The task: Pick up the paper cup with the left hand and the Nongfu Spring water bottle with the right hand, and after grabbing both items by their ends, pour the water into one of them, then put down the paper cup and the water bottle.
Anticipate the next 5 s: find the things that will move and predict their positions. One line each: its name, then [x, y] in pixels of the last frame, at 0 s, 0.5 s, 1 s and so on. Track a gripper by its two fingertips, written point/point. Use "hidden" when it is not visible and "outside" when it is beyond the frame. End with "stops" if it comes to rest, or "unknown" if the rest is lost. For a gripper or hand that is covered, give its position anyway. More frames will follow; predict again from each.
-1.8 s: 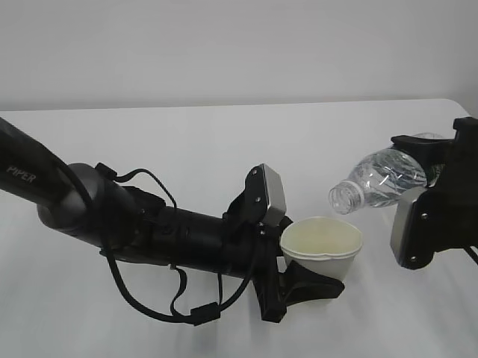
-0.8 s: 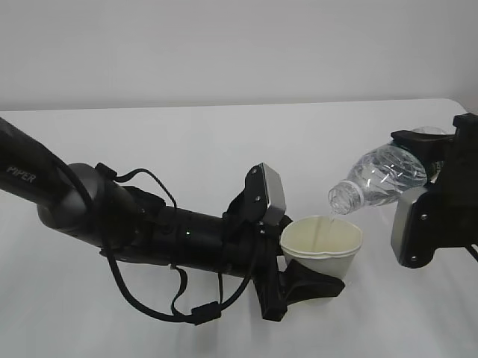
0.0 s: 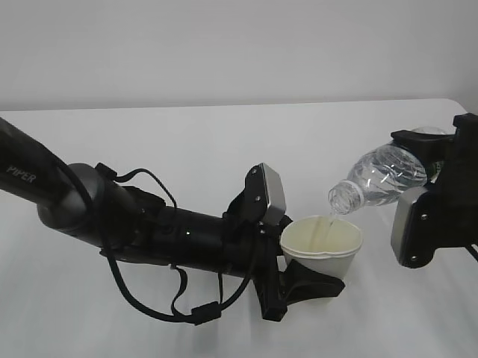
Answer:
robot's right gripper: [394, 167]/[399, 135] [394, 165]/[400, 134] [394, 162]/[400, 131] [394, 158]/[401, 127] stops

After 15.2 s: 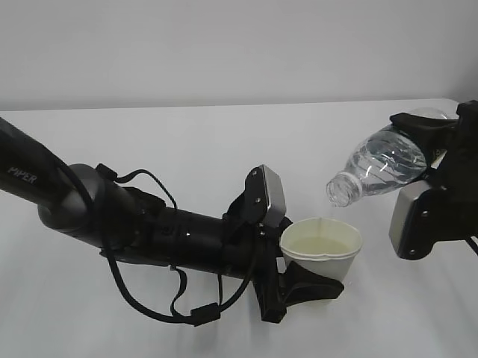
white paper cup: [320, 259] [319, 251] [317, 236] [314, 226] [311, 218] [308, 212] [304, 204] [299, 197] [294, 192] [291, 186] [291, 186]
clear water bottle with green label: [400, 154] [399, 148] [405, 135] [417, 123] [424, 117] [424, 123] [421, 140] [416, 148] [400, 148] [389, 140] [377, 143]
robot's left gripper: [327, 257]/[338, 287] [327, 252]/[338, 281] [324, 233]/[338, 257] [320, 224]/[337, 246] [319, 219]/[336, 240] [316, 212]/[334, 230] [312, 205]/[331, 221] [303, 196]/[322, 211] [300, 191]/[320, 207] [297, 186]/[317, 200] [297, 186]/[317, 200]
robot's right gripper: [392, 150]/[399, 119] [389, 150]/[403, 118] [387, 147]/[413, 118] [385, 143]/[415, 122] [385, 136]/[416, 121] [385, 136]/[416, 126] [377, 164]/[406, 157] [384, 170]/[413, 165] [370, 168]/[397, 164] [360, 157]/[385, 154] [351, 158]/[375, 154]

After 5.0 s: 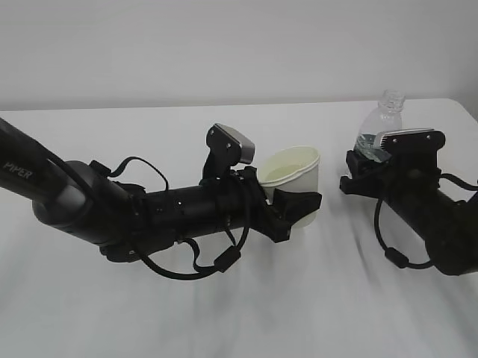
white paper cup: [291, 186] [291, 186] [291, 186] [291, 186] [291, 186] [291, 186] [291, 186] [287, 179] [281, 174] [273, 171] [260, 165]
clear water bottle with green label: [377, 143] [375, 143] [373, 143] [371, 143] [368, 143] stops
robot's left gripper: [297, 186]/[317, 200] [297, 186]/[317, 200] [297, 186]/[317, 200] [297, 186]/[317, 200] [297, 186]/[317, 200] [297, 186]/[317, 200] [297, 186]/[317, 200] [293, 179]/[314, 192] [284, 173]/[305, 185] [277, 172]/[298, 185] [267, 166]/[289, 178]
robot's right gripper: [351, 157]/[376, 154] [348, 157]/[372, 154] [347, 157]/[371, 154] [347, 157]/[371, 154] [344, 158]/[371, 154] [338, 159]/[370, 153] [340, 154]/[374, 149] [350, 163]/[386, 157] [361, 160]/[400, 152] [372, 153]/[413, 145] [378, 156]/[421, 147]

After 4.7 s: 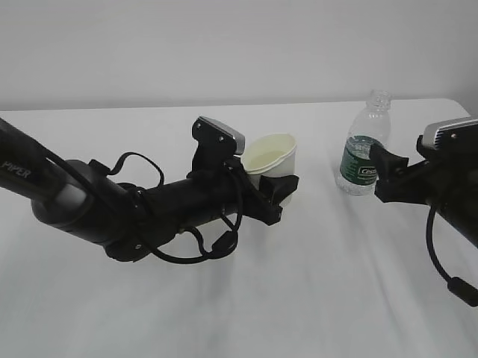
white paper cup: [270, 170] [254, 162] [215, 157] [145, 157] [96, 169] [73, 176] [83, 175] [90, 175] [87, 177] [90, 178] [92, 178]
robot's left gripper: [273, 170]/[294, 182] [262, 161]/[284, 173] [213, 158]/[236, 165] [147, 161]/[171, 166] [98, 173]/[124, 174] [73, 180]/[101, 180] [82, 178]/[109, 179] [88, 178]/[114, 178] [87, 182]/[112, 182] [87, 181]/[122, 182] [88, 176]/[123, 178]

